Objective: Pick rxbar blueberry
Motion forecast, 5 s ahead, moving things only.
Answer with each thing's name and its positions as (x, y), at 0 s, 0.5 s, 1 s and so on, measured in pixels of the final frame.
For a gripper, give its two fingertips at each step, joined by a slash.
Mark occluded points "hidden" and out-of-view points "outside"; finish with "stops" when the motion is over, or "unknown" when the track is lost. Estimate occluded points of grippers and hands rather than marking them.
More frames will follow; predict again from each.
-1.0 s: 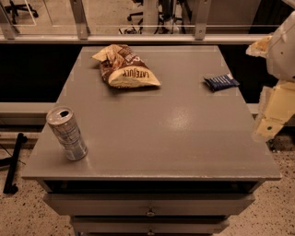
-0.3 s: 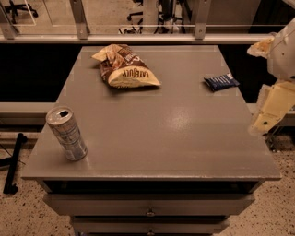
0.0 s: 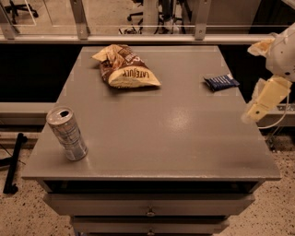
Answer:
blue RXBAR snack bar: (222, 83) (222, 83) (222, 83) (222, 83) (222, 83) (221, 82) (219, 82) (218, 80) (221, 76) (217, 81) (216, 83)
robot gripper: (245, 119)/(249, 50) (237, 101)/(249, 43) (229, 93)/(248, 44) (224, 91)/(248, 49) (216, 91)/(243, 57) (211, 91)/(235, 65) (208, 84)/(218, 77) (207, 80)/(213, 75) (211, 69)/(212, 65) (208, 67)/(208, 63) (207, 62)/(206, 59)

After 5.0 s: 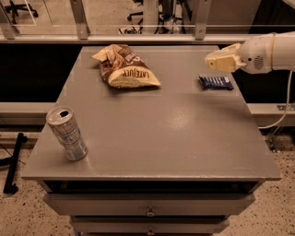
blue RXBAR snack bar: (216, 83) (216, 83) (216, 83) (216, 83) (216, 83) (216, 83) (214, 84) (213, 85) (211, 86) (211, 82) (209, 72)
robot gripper: (207, 62)/(206, 59) (206, 63)/(205, 60) (204, 67)/(203, 63) (200, 79)/(208, 63) (196, 91)/(212, 63) (194, 97)/(213, 65) (196, 91)/(207, 70) (198, 84)/(202, 75) (198, 83)/(199, 78) (198, 79)/(198, 74) (196, 66)/(197, 62)

